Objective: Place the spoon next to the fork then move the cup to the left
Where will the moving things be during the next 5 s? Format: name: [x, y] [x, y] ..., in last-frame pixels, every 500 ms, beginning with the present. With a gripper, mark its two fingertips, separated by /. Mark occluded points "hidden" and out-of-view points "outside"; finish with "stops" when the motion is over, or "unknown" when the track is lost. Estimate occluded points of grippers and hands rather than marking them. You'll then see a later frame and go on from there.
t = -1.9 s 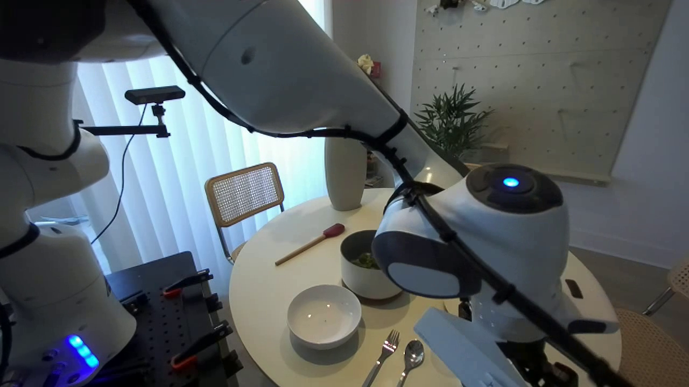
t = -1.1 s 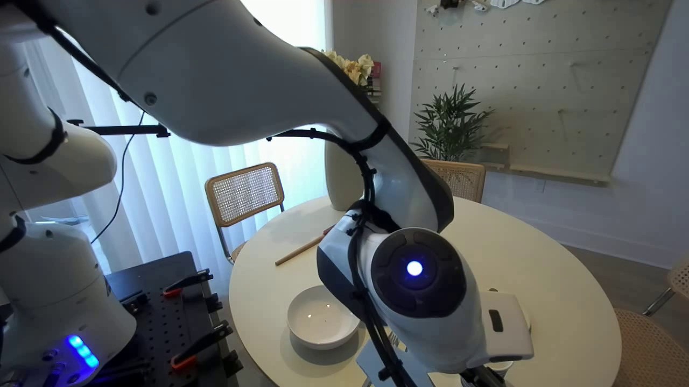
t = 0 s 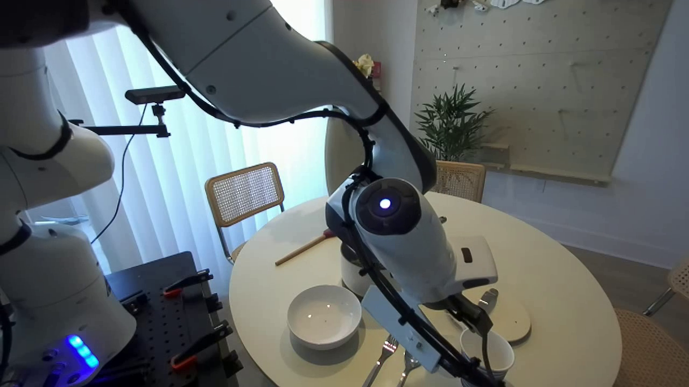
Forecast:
blue and white paper cup: [484, 365] [484, 365] [484, 365] [484, 365] [484, 365] [484, 365] [484, 365] [488, 365] [492, 364] [480, 341] [441, 307]
gripper: [474, 329]/[433, 299] [480, 338]/[438, 313] [503, 332]/[457, 310] [500, 332]/[455, 307] [498, 338]/[454, 311] [498, 347]/[454, 318] [486, 344]/[459, 326] [471, 337]/[466, 333] [477, 340]/[475, 339] [469, 318]/[467, 317] [429, 283]/[428, 282]

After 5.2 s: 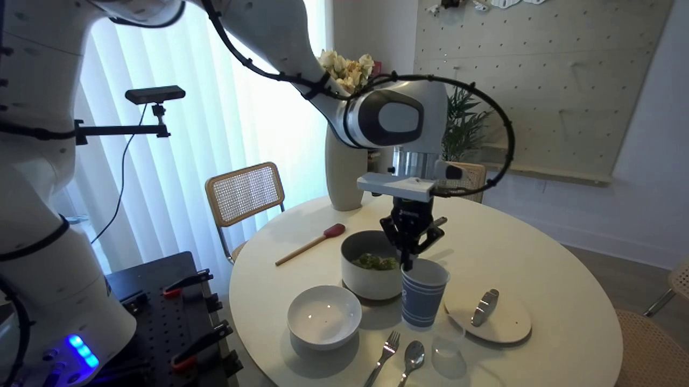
blue and white paper cup: [423, 293] [381, 276] [361, 261] [354, 251] [349, 245] [342, 238] [329, 226] [312, 222] [301, 230] [295, 240] [291, 247]
gripper: [408, 270]/[406, 269] [363, 252]/[362, 252] [344, 245]/[342, 245] [339, 236]/[337, 236] [338, 235]/[336, 235] [336, 235]/[335, 235] [316, 214]/[315, 214] [302, 212]/[301, 212] [286, 224]/[285, 224] [275, 238]/[274, 238] [279, 237]/[277, 238]

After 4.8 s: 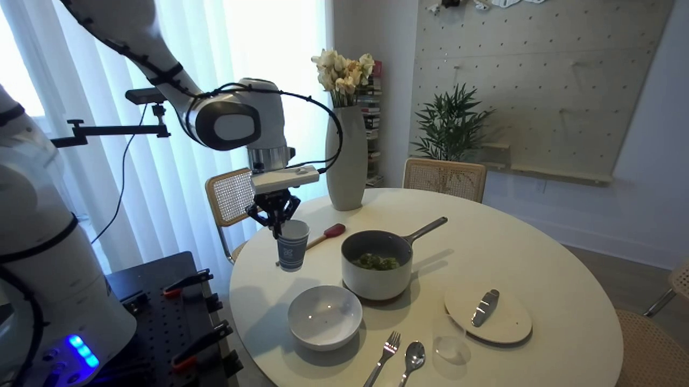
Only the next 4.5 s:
blue and white paper cup: [292, 245] [289, 249] [287, 254] [288, 257] [288, 261] [287, 263] [287, 264] [285, 268] stops
gripper: [279, 237]/[278, 237] [275, 241]/[274, 241] [273, 246]/[272, 247] [278, 250]/[277, 250] [276, 254]/[275, 255] [275, 257]/[274, 258] [274, 258]/[273, 258] [278, 257]/[271, 261] [285, 252]/[262, 263] [286, 242]/[257, 254]

